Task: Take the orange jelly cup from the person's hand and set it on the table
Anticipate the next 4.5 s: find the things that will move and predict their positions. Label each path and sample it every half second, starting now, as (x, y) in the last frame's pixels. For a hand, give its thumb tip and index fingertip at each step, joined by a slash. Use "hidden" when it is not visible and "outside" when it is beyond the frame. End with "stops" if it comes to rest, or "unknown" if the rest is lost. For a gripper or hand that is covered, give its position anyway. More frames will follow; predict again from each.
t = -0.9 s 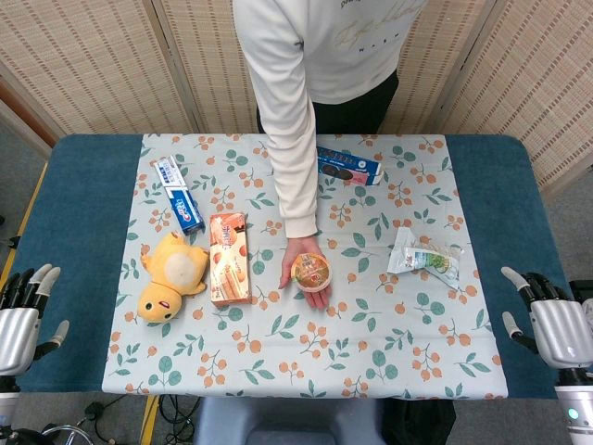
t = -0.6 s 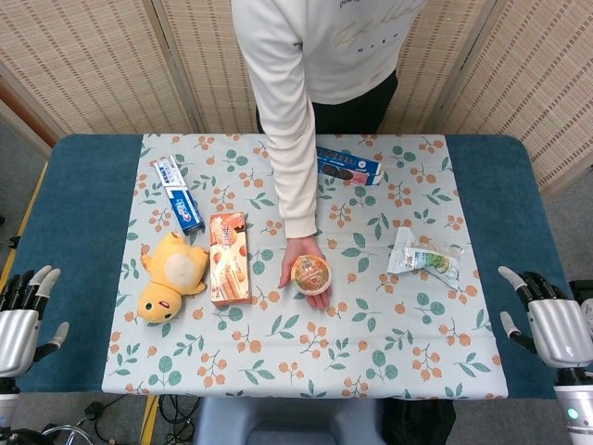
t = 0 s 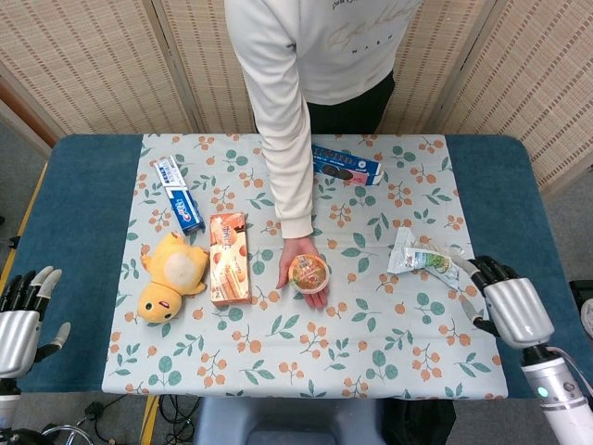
orange jelly cup: (309, 273) (309, 273) (310, 274) (307, 275) (304, 278) (335, 257) (354, 257) (366, 257) stops
left robot hand: (68, 324)/(60, 271) (63, 328)/(54, 274) (59, 331)/(50, 277) (56, 334)/(44, 280) (52, 336)/(41, 283) (53, 335)/(42, 281) (53, 336)/(43, 282) (54, 336)/(44, 282) (58, 332)/(49, 278) (65, 327)/(56, 273)
right robot hand: (462, 298)/(452, 258) (392, 311)/(353, 249) (347, 310)/(300, 255) (326, 308)/(284, 258) (313, 301)/(284, 265) (342, 283)/(315, 242) (359, 280)/(336, 241) (374, 277)/(351, 230) (409, 272)/(387, 213) (461, 281)/(455, 225)
person's hand: (278, 287)/(312, 308) (277, 289)/(313, 309) (278, 290)/(315, 310) (275, 292)/(311, 311) (271, 289)/(307, 311) (270, 289)/(309, 310) (267, 285)/(306, 306) (266, 283)/(303, 304) stops

